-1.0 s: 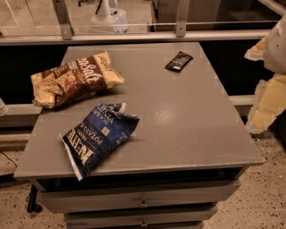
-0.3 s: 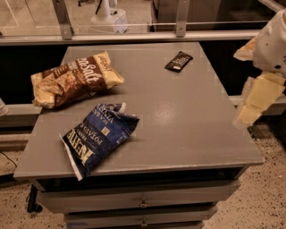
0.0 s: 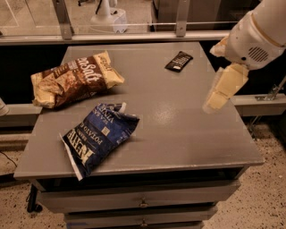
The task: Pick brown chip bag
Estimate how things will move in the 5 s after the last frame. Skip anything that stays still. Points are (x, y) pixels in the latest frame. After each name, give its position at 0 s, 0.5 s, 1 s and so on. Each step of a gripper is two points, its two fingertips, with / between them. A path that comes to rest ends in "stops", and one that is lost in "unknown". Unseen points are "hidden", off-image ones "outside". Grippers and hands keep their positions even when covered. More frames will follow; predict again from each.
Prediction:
brown chip bag: (76, 81) (76, 81) (76, 81) (76, 81) (76, 81) (76, 81) (76, 81) (75, 82) (71, 84) (69, 83) (73, 73)
robot gripper with yellow fingers: (207, 110)/(211, 51) (168, 86)/(180, 39) (132, 68)/(151, 30) (105, 68)/(127, 32) (84, 74)/(107, 40) (74, 86)/(95, 51) (67, 95)/(87, 61) (66, 97)/(83, 67) (67, 93)/(78, 73) (69, 88)/(76, 75) (76, 74)/(82, 62)

